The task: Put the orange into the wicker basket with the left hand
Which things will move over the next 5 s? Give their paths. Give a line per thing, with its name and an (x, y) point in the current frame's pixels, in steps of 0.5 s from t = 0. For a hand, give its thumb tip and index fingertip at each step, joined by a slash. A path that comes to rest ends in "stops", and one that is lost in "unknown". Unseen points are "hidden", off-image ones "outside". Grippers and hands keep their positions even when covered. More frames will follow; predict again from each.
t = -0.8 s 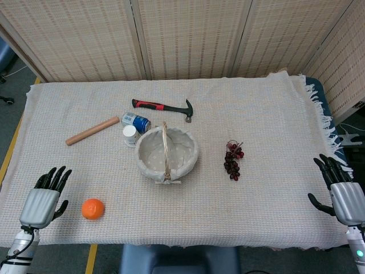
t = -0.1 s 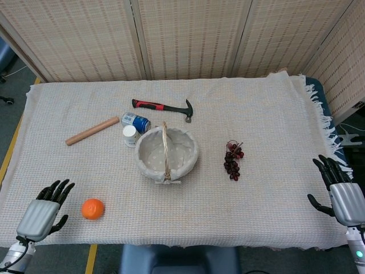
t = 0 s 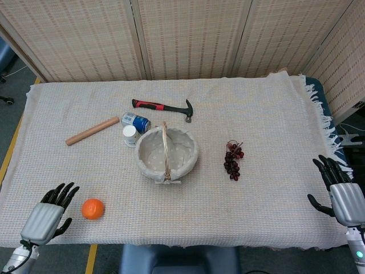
orange: (92, 209) (92, 209) (92, 209) (92, 208) (92, 205) (91, 198) (108, 171) (126, 150) (139, 145) (146, 146) (152, 150)
left robot hand: (71, 219)/(79, 187) (86, 221)/(94, 192) (90, 222)/(99, 194) (94, 222)/(103, 193) (98, 215)/(104, 188) (98, 206)/(102, 186) (114, 180)/(118, 161) (132, 159)/(137, 140) (145, 154)/(149, 134) (152, 154)/(155, 135) (158, 159)/(159, 135)

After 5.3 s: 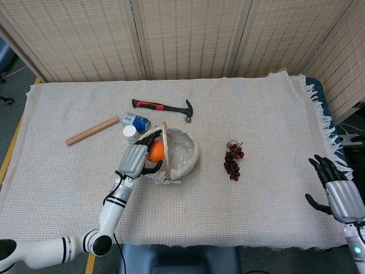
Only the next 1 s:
orange: (155, 151) (155, 159) (155, 159)
left robot hand: (161, 161)/(161, 131) (151, 160)/(155, 130) (88, 170)/(98, 144)

